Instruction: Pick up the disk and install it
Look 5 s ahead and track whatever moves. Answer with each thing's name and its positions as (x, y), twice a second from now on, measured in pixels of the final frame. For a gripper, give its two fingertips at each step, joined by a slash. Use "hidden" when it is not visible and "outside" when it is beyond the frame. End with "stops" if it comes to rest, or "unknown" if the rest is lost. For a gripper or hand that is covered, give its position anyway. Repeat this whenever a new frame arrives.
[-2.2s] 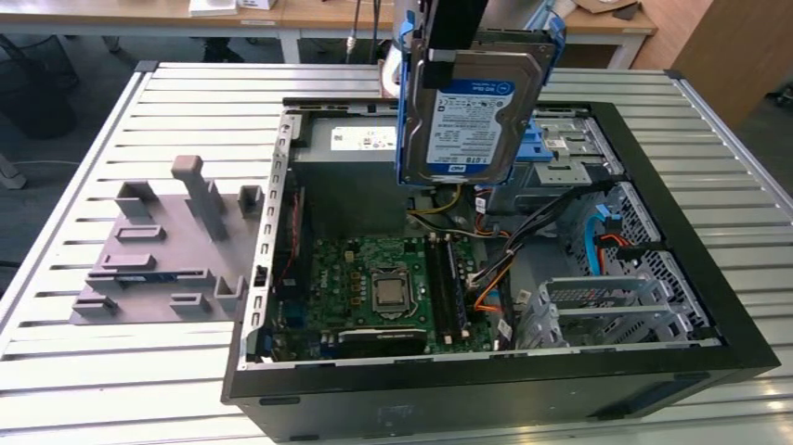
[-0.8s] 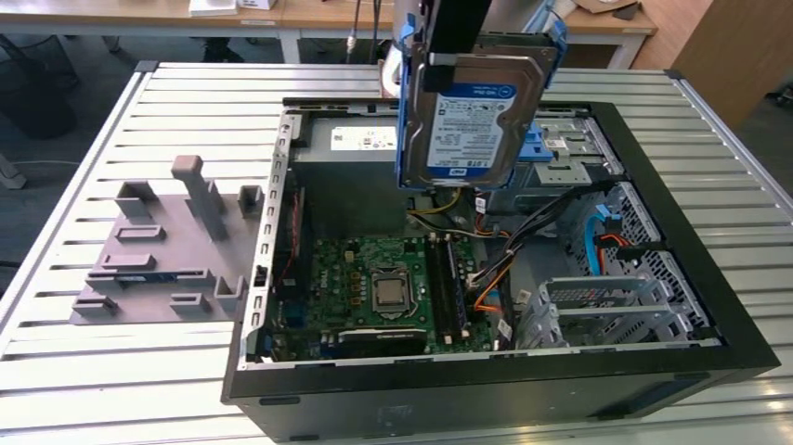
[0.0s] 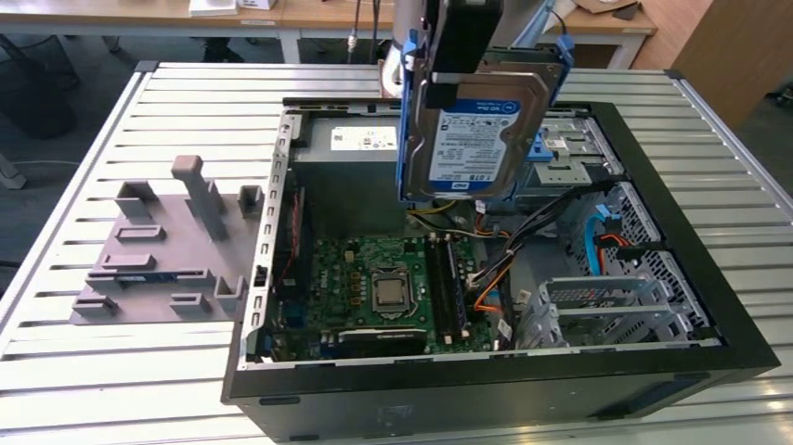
hard disk in blue caddy: (476, 125) (480, 134) (483, 143) (493, 150) (502, 157) (511, 166) (520, 174) (531, 180) (543, 187) (551, 195) (561, 200)
gripper: (433, 83)/(436, 105) (435, 93)/(438, 115) (439, 101)/(443, 124) (458, 103)/(463, 126) (462, 111)/(466, 135) (465, 122)/(470, 147) (472, 130)/(478, 156) (492, 134)/(499, 161) (500, 142)/(507, 169) (504, 151)/(512, 179) (517, 156)/(525, 184)

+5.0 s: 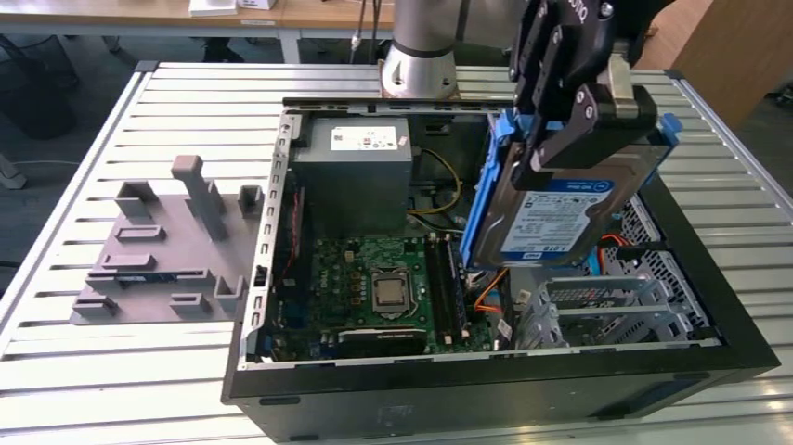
hard disk in blue caddy: (561, 200) (569, 206) (574, 209) (578, 210) (585, 211) (592, 214) (603, 220) (615, 222) (628, 222) (637, 223) (644, 225)
gripper: (517, 156)/(525, 184) (526, 162)/(536, 190) (532, 167)/(542, 195) (532, 167)/(542, 195) (541, 167)/(551, 195) (548, 172)/(558, 200) (558, 178)/(570, 206) (577, 179)/(589, 207) (589, 180)/(602, 208) (598, 181)/(612, 209) (605, 184)/(619, 212)

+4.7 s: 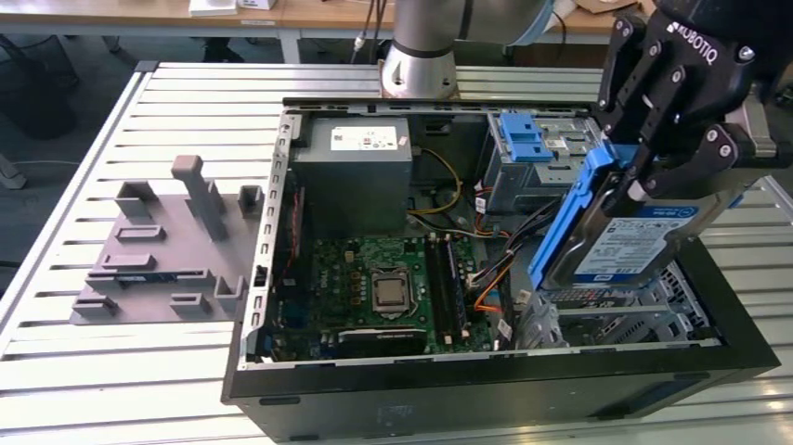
hard disk in blue caddy: (641, 224) (646, 225) (653, 227) (656, 228) (658, 230) (659, 232) (660, 235) (661, 239) (662, 243) (660, 245) (657, 248)
gripper: (601, 182)/(615, 210) (607, 185)/(621, 213) (615, 187)/(630, 214) (621, 188)/(636, 215) (622, 189)/(637, 217) (622, 191)/(637, 219) (624, 193)/(639, 221) (625, 197)/(640, 226) (625, 202)/(640, 231) (624, 205)/(639, 234) (621, 209)/(636, 238)

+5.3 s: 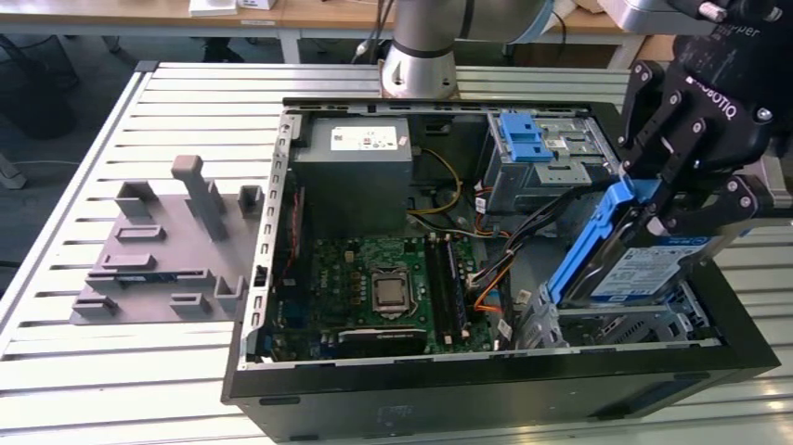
hard disk in blue caddy: (654, 250) (650, 254) (646, 259) (643, 262) (639, 266) (635, 269) (632, 272) (630, 274) (627, 276) stops
gripper: (620, 212)/(635, 240) (617, 217)/(632, 246) (615, 221)/(629, 250) (613, 226)/(627, 254) (610, 232)/(623, 260) (607, 237)/(620, 265) (605, 242)/(618, 270) (603, 245)/(616, 273) (601, 249)/(614, 277) (599, 252)/(612, 280) (598, 255)/(610, 283)

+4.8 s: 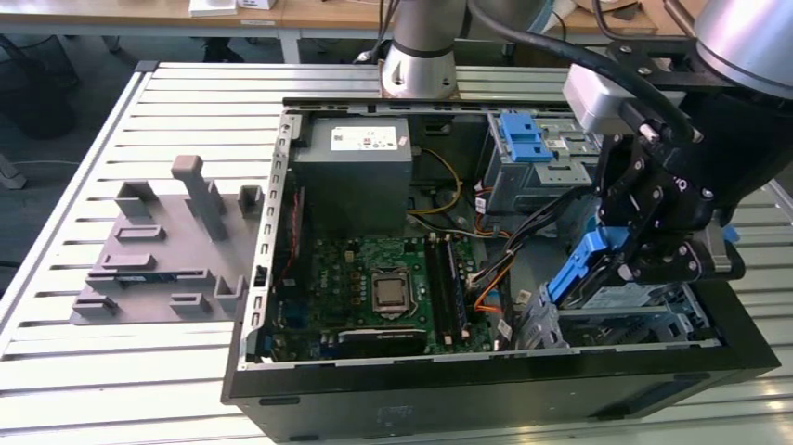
hard disk in blue caddy: (623, 279) (622, 280) (621, 281) (614, 288) (597, 304) (586, 314) stops
gripper: (598, 254)/(610, 282) (597, 257)/(609, 285) (597, 257)/(609, 285) (597, 257)/(609, 285) (596, 256)/(609, 287) (593, 251)/(611, 293) (594, 254)/(609, 291) (596, 264)/(604, 283) (600, 273)/(600, 274) stops

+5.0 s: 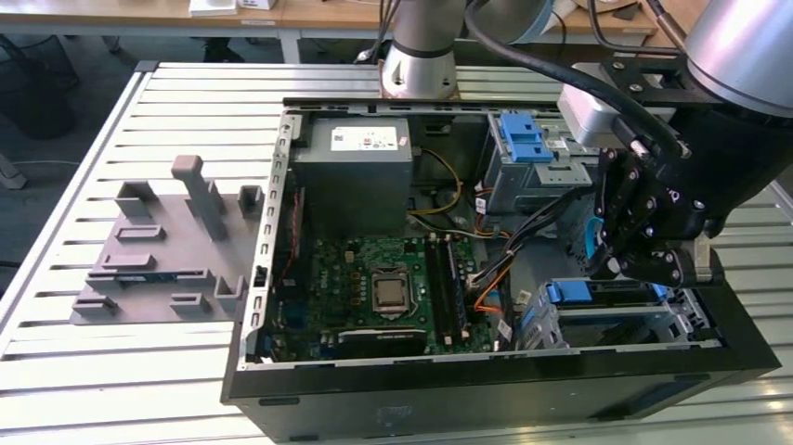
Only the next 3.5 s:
gripper: (600, 273)/(600, 274) (602, 273)/(603, 274) (610, 273)/(610, 274) (624, 273)/(624, 274) (640, 272)/(640, 272) (642, 262)/(642, 263) stops

